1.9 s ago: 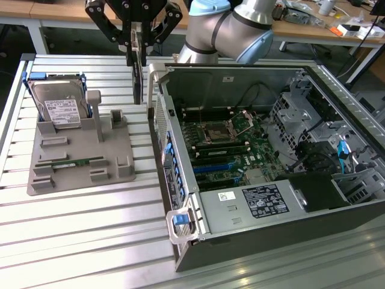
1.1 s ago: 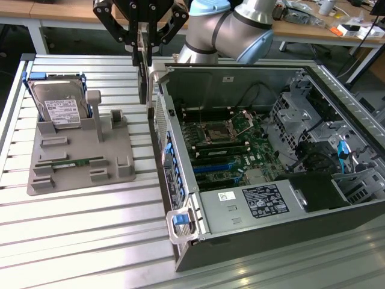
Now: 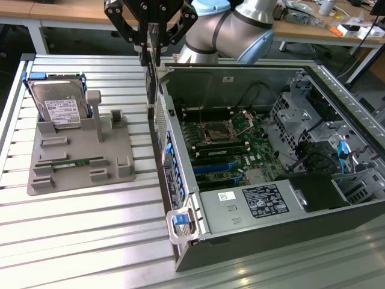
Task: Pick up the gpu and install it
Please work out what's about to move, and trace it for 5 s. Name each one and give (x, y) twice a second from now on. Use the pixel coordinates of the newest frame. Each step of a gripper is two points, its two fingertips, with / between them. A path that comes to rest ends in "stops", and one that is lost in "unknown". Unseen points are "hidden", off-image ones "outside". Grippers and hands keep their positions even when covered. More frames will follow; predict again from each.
graphics card: (152, 67) (157, 67) (162, 68) (166, 68) (170, 69) (175, 70) (179, 71) (183, 71) (189, 71) (195, 72) (202, 72)
gripper: (156, 64)/(146, 64) (162, 64)/(152, 64) (167, 64)/(158, 64) (171, 64)/(162, 64) (175, 64)/(166, 64) (180, 64)/(171, 64) (184, 64)/(175, 64) (189, 64)/(180, 64) (197, 64)/(188, 64) (201, 64)/(193, 64) (208, 64)/(199, 64)

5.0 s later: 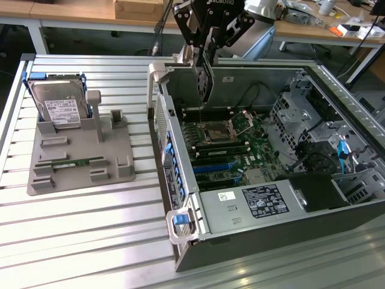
graphics card: (202, 72) (206, 72) (211, 72) (216, 72) (220, 72) (226, 71) (231, 71) (235, 71) (238, 72) (241, 72) (244, 74)
gripper: (208, 64)/(199, 64) (212, 64)/(204, 64) (217, 64)/(209, 64) (222, 64)/(214, 64) (228, 64)/(220, 64) (234, 65)/(226, 64) (238, 65)/(231, 65) (243, 65)/(235, 65) (246, 65)/(238, 65) (249, 66)/(241, 66) (253, 67)/(245, 67)

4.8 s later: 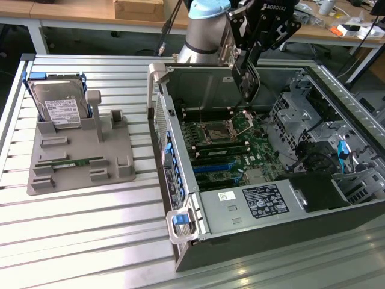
graphics card: (242, 72) (247, 76) (253, 80) (257, 83) (261, 86) stops
gripper: (251, 66)/(243, 66) (256, 70)/(248, 70) (261, 74)/(253, 74) (267, 78)/(259, 78) (271, 81)/(263, 81) stops

